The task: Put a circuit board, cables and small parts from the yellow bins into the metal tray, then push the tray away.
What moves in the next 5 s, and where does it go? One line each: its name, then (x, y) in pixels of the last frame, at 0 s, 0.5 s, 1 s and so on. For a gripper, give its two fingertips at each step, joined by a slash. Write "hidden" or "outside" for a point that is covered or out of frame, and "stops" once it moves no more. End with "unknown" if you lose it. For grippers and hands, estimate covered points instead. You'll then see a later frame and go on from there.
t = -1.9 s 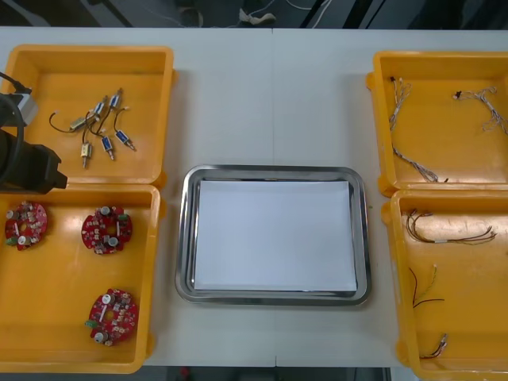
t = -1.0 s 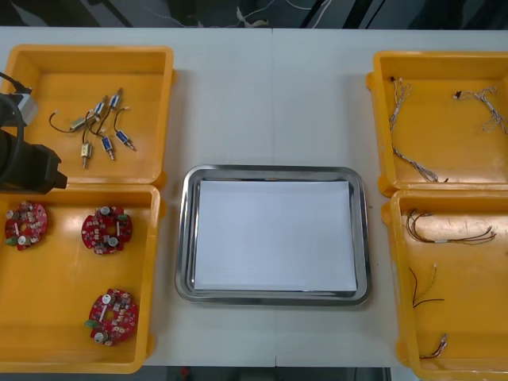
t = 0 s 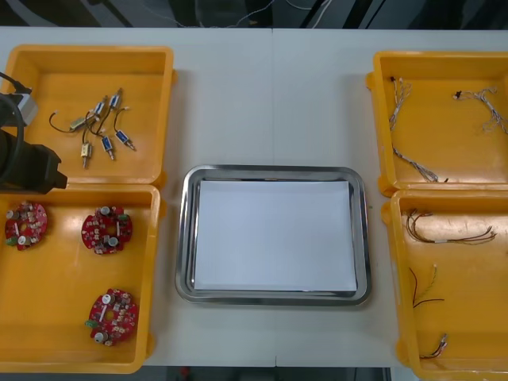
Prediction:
robot's left gripper: (63, 185)/(33, 185) (63, 185)/(33, 185) (63, 185)/(33, 185) (63, 185)/(33, 185) (63, 185)/(33, 185) (63, 185)/(33, 185) (63, 185)/(33, 185) (67, 189)/(38, 189) (67, 204)/(40, 202) (70, 235)/(44, 232) (87, 254)/(63, 250)
robot's right gripper: outside outside outside outside outside outside outside outside (483, 255)/outside (453, 274)/(483, 278) (437, 270)/(464, 280)

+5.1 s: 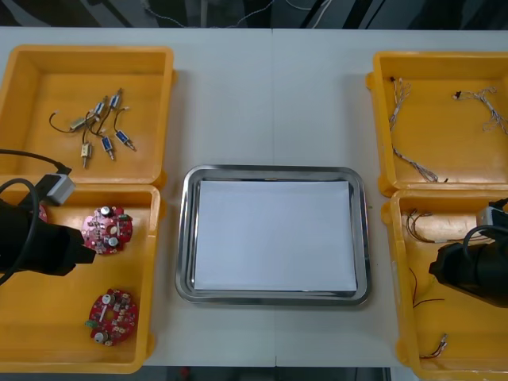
red round circuit board: (113, 317) (113, 317) (113, 317) (113, 317) (113, 317) (110, 318) (105, 318) (93, 318) (79, 309) (65, 292) (60, 284)
multicolored wire cable: (422, 316) (422, 316) (422, 316) (422, 315) (421, 314) (427, 309) (434, 304) (452, 297) (465, 291) (475, 286) (479, 285)
robot's left gripper: (92, 258)/(68, 253) (100, 277)/(77, 272) (109, 284)/(87, 278) (116, 289)/(94, 283) (118, 298)/(97, 291) (119, 300)/(98, 292) (112, 297)/(105, 295) (106, 300)/(99, 298) (77, 285)/(69, 283) (66, 267)/(58, 266) (60, 266)/(53, 265)
robot's right gripper: (432, 271)/(459, 282) (426, 273)/(452, 282) (420, 268)/(445, 279) (419, 269)/(438, 278) (426, 273)/(426, 274) (436, 271)/(437, 271) (476, 264)/(476, 264) outside outside outside outside

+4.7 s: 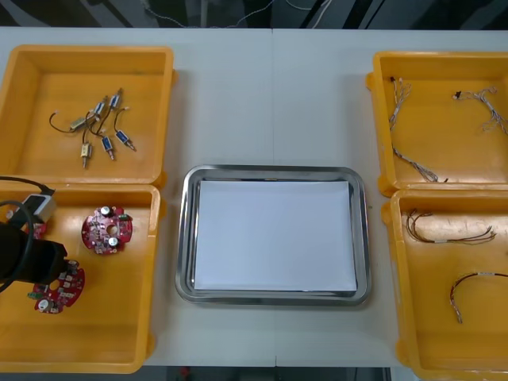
robot's left gripper: (64, 266)/(56, 265) (63, 261)/(55, 260) (69, 262)/(55, 261) (76, 261)/(53, 259) (58, 251)/(33, 248) (49, 229)/(24, 226) (10, 218)/outside (12, 221)/outside (14, 232)/outside (30, 248)/(13, 273) (41, 264)/(25, 289)
robot's right gripper: outside outside outside outside (505, 239)/outside (490, 250)/outside (479, 255)/(493, 280) (469, 258)/(480, 282) (469, 258)/(479, 280) (473, 269)/(473, 270) (487, 270)/(487, 271)

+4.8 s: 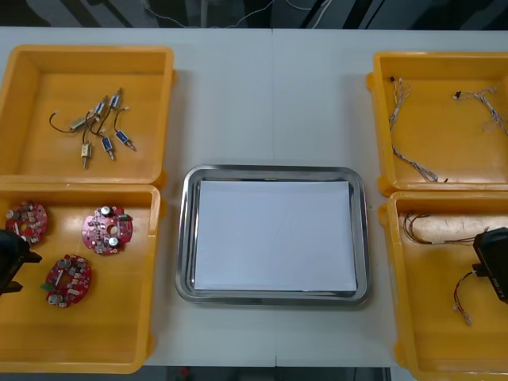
red round circuit board: (67, 281) (67, 281) (67, 281) (67, 281) (68, 282) (68, 287) (65, 283) (63, 267) (71, 251) (117, 239) (164, 227)
multicolored wire cable: (479, 285) (492, 271) (505, 258) (496, 243) (483, 231) (451, 225) (424, 218) (423, 213) stops
robot's left gripper: (36, 261)/(19, 286) (47, 269)/(30, 294) (49, 274)/(33, 299) (51, 276)/(35, 300) (47, 288)/(44, 291) (47, 287)/(45, 290) (39, 287)/(36, 291) (22, 278)/(18, 281) (58, 235)/(54, 237) (112, 210)/(108, 211) (157, 204)/(153, 204)
robot's right gripper: (476, 271)/(476, 272) (503, 271)/(504, 272) outside outside (476, 235)/(477, 235) (441, 229)/(442, 229) (418, 223)/(419, 223) (419, 222)/(420, 222) (421, 215)/(422, 214) stops

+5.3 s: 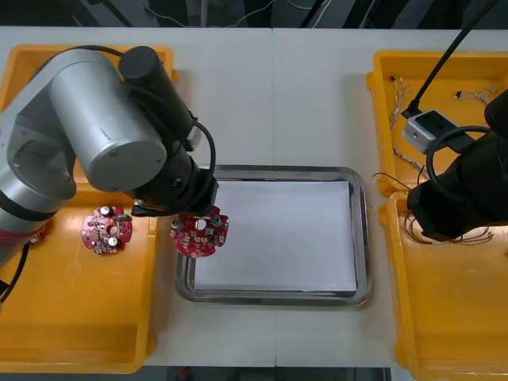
red round circuit board: (199, 231) (218, 251) (225, 260) (226, 261) stops
multicolored wire cable: (423, 210) (423, 210) (423, 210) (423, 210) (423, 210) (423, 210) (423, 210) (391, 210) (339, 221) (327, 233) (321, 246)
robot's left gripper: (193, 208)/(189, 207) (215, 225)/(211, 225) (221, 234)/(218, 234) (226, 242)/(223, 241) (226, 241)/(223, 241) (231, 245)/(215, 242) (231, 249)/(205, 244) (225, 223)/(198, 221) (182, 196)/(154, 198) (134, 175)/(105, 179) (97, 159)/(68, 160)
robot's right gripper: (422, 215)/(422, 215) (422, 215)/(422, 214) (422, 215)/(422, 214) (422, 215)/(422, 214) (422, 215)/(422, 214) (422, 215)/(422, 214) (422, 215)/(422, 215) (390, 217)/(390, 217) (340, 221)/(340, 221) (327, 230)/(327, 230) (322, 246)/(322, 245)

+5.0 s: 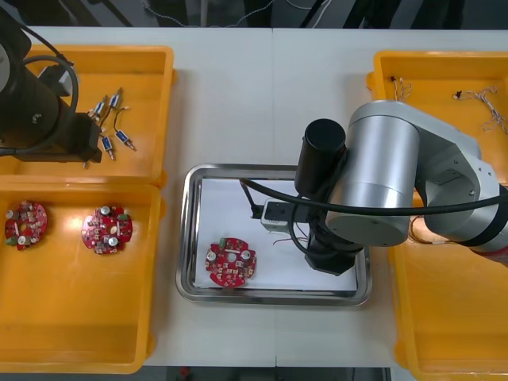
multicolored wire cable: (321, 246) (311, 253) (306, 256) (307, 256) (310, 255) (314, 253) stops
small silver solenoid: (86, 151) (86, 151) (86, 151) (86, 151) (86, 151) (86, 151) (86, 151) (87, 150) (83, 149) (77, 141) (64, 134)
robot's left gripper: (97, 159)/(68, 160) (76, 141)/(47, 139) (80, 133)/(55, 134) (81, 135)/(57, 137) (85, 141)/(61, 143) (97, 148)/(74, 150) (103, 154)/(81, 155) (96, 154)/(89, 154) (92, 156)/(86, 156) (84, 145)/(77, 145) (71, 137)/(64, 137)
robot's right gripper: (322, 246)/(322, 245) (316, 260)/(316, 259) (301, 264)/(302, 263) (310, 262)/(310, 261) (306, 274)/(313, 250) (312, 277)/(319, 251) (316, 269)/(323, 243) (312, 270)/(320, 244) (322, 254)/(332, 228) (339, 176)/(357, 154) (376, 138)/(398, 122)

